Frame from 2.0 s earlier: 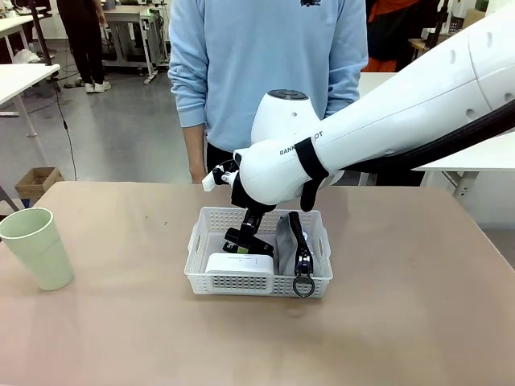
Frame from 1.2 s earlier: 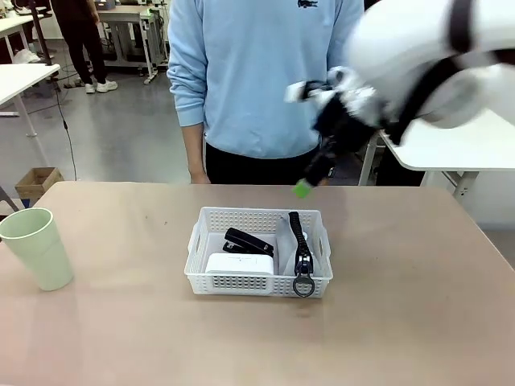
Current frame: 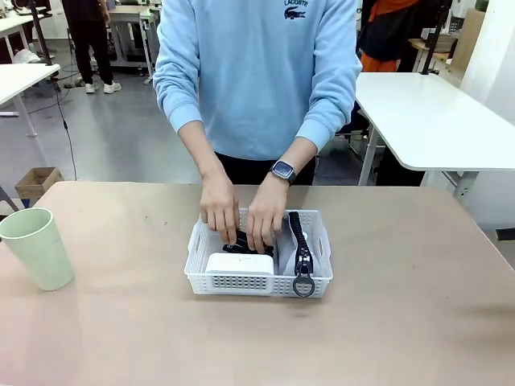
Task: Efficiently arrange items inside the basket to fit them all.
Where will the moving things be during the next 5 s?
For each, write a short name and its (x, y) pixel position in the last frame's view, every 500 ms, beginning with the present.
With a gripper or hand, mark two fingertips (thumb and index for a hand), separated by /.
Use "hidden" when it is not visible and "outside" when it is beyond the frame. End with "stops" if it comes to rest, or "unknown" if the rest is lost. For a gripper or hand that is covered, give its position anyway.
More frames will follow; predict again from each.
black stapler: (247, 245) (244, 256) stops
hand on the left: (238, 230)/(233, 244) (230, 237)/(227, 249) (222, 215)/(219, 228) (196, 186)/(189, 197) (197, 190)/(190, 201) (195, 191)/(189, 202) (199, 191)/(193, 202) (215, 190)/(208, 201) stops
hand on the right: (249, 234)/(252, 249) (248, 239)/(251, 252) (256, 217)/(260, 231) (289, 179)/(295, 181) (292, 190)/(297, 200) (295, 192)/(300, 203) (295, 192)/(300, 203) (305, 192)/(310, 203) stops
robot's left gripper: outside outside outside outside outside outside outside outside outside outside outside/(12, 252)

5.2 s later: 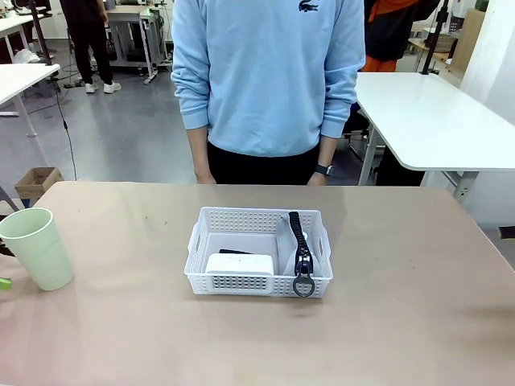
light green cup: (38, 249) (38, 249) (38, 249) (40, 250) (43, 252) (44, 255) (48, 256) (53, 255) (54, 254) (35, 237) (6, 215)
robot's left gripper: (7, 291)/(21, 260) (14, 300)/(29, 269) (20, 302)/(36, 271) (29, 306)/(46, 275) (41, 296)/(55, 266) (47, 292)/(61, 261) (50, 286)/(64, 255) (59, 278)/(68, 258) (65, 269)/(68, 263) (50, 266)/(57, 249) outside

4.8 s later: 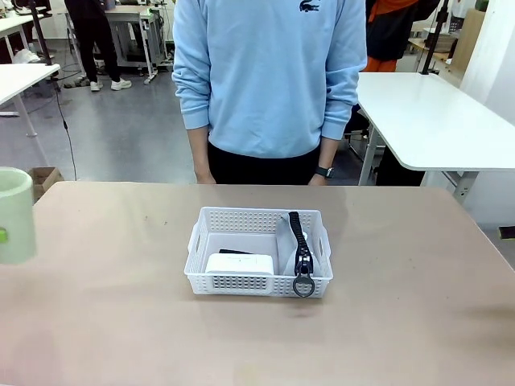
light green cup: (6, 215) hidden hidden (37, 164) (163, 173) (221, 205) (215, 202) (227, 209) (239, 210) (240, 215) (242, 221)
robot's left gripper: (11, 231)/(15, 221) outside outside (33, 178)/(32, 149) (163, 202)/(163, 169) (211, 234)/(211, 198) (206, 233)/(204, 198) (227, 232)/(223, 200) (240, 230)/(236, 200) (240, 243)/(238, 214) (240, 245)/(239, 217)

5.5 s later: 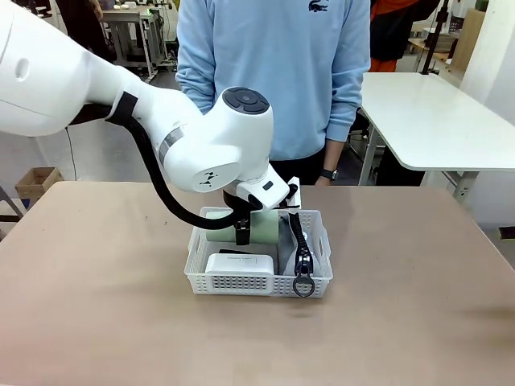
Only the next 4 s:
robot's left gripper: (243, 245)/(243, 217) (245, 249)/(244, 221) (245, 249)/(244, 219) (245, 248)/(244, 217) (246, 245)/(245, 214) (246, 229)/(243, 197) (174, 200)/(170, 176) (51, 204)/(57, 194) (6, 206)/(22, 207)

